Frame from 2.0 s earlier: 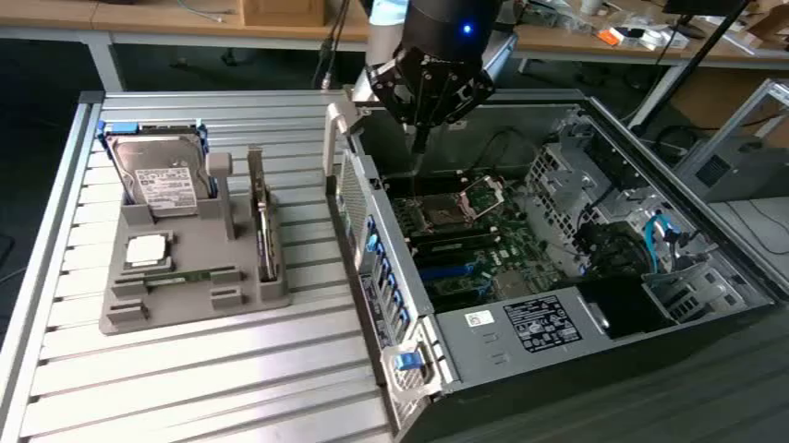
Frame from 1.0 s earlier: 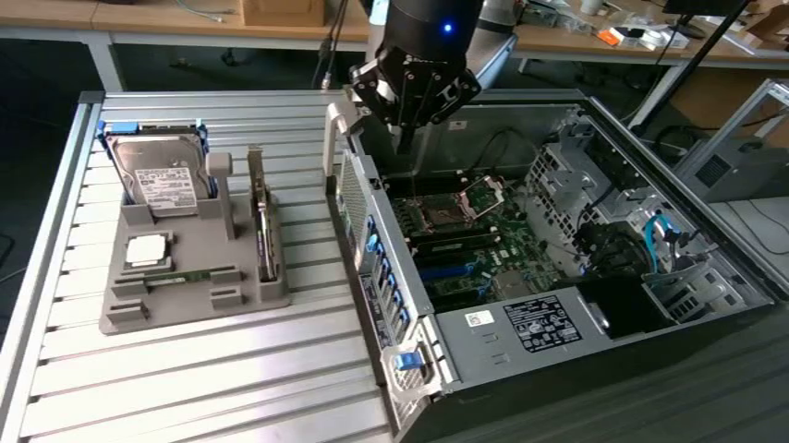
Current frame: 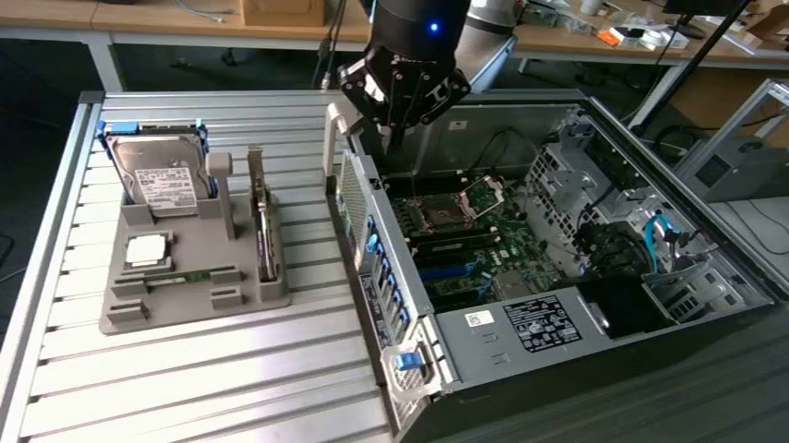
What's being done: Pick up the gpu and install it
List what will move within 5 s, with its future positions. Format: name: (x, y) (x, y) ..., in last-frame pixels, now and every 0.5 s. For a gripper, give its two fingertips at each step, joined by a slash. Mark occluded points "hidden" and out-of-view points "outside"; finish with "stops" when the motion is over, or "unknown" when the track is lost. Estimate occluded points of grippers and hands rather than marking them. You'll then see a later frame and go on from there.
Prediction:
gripper: (391, 148)/(391, 148) (388, 148)/(387, 148) (385, 148)/(384, 148) (383, 148)/(382, 148) (380, 148)/(380, 148) (379, 149)/(378, 149) (377, 149)/(376, 149) (373, 149)/(373, 149) stops

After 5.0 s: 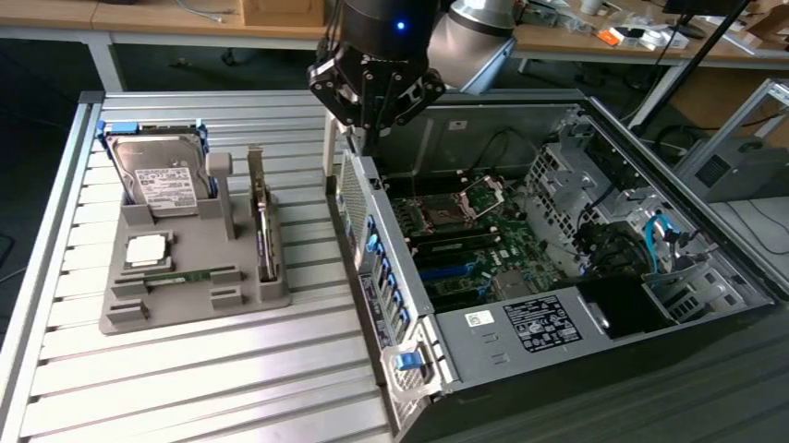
gripper: (368, 149)/(367, 149) (366, 149)/(366, 149) (365, 149)/(364, 149) (363, 150)/(363, 150) (362, 150)/(361, 150) (360, 150)/(359, 150) (358, 150)/(357, 150) (355, 150)/(355, 150) stops

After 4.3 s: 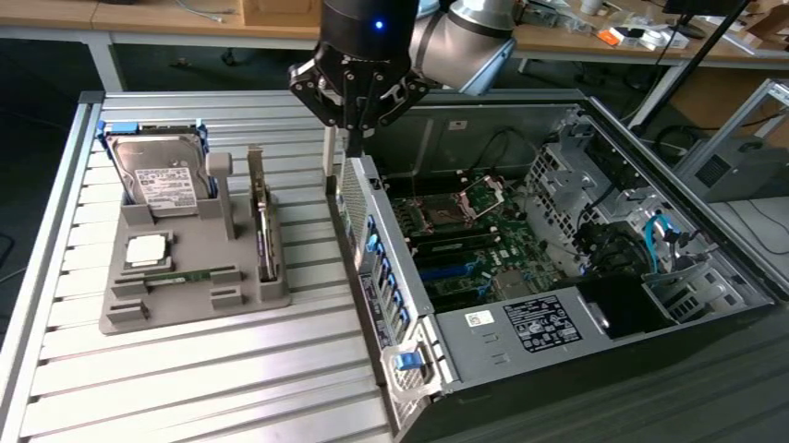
gripper: (352, 150)/(352, 150) (351, 150)/(350, 150) (348, 151)/(348, 151) (346, 151)/(346, 151) (344, 151)/(344, 151) (343, 151)/(342, 151) (340, 151)/(340, 151) (338, 151)/(338, 151) stops

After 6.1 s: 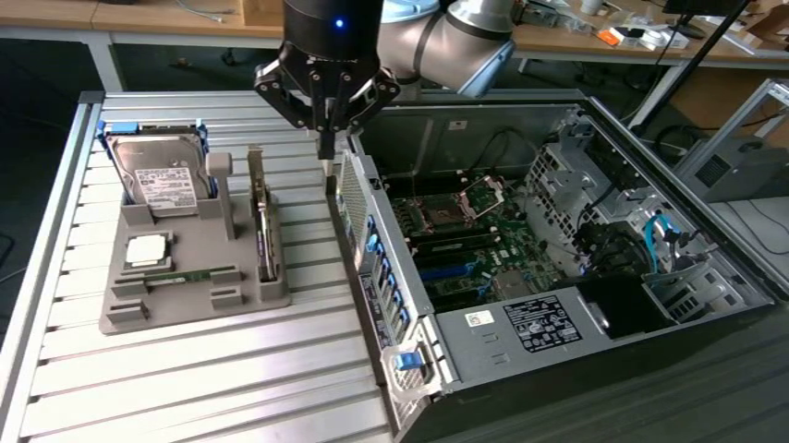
gripper: (326, 152)/(325, 152) (324, 152)/(323, 152) (322, 152)/(322, 152) (319, 153)/(319, 153) (317, 153)/(316, 153) (312, 153)/(312, 153) (309, 153)/(308, 153) (306, 153)/(305, 153) (303, 153)/(303, 154) stops

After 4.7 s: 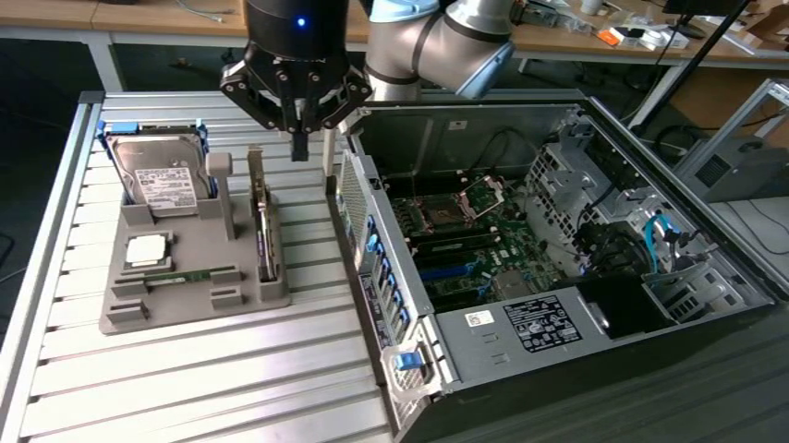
gripper: (300, 154)/(299, 154) (296, 154)/(296, 154) (294, 154)/(293, 154) (292, 154)/(291, 154) (289, 154)/(289, 154) (286, 155)/(285, 155) (282, 155)/(281, 155) (278, 155)/(277, 155) (273, 155)/(273, 156) (268, 156)/(268, 156) (265, 156)/(264, 156)

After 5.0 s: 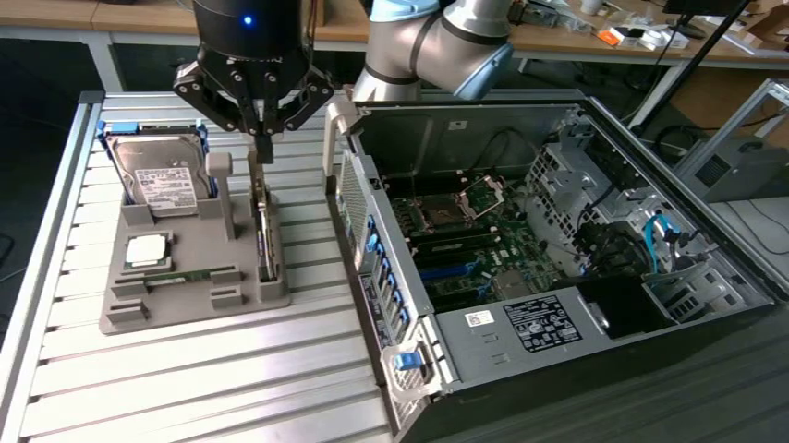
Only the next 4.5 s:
gripper: (265, 156)/(264, 156) (261, 156)/(261, 156) (256, 157)/(256, 157) (252, 157)/(252, 157) (251, 157)/(251, 157) (251, 157)/(251, 157) (251, 157)/(250, 157) (264, 157)/(237, 157) stops

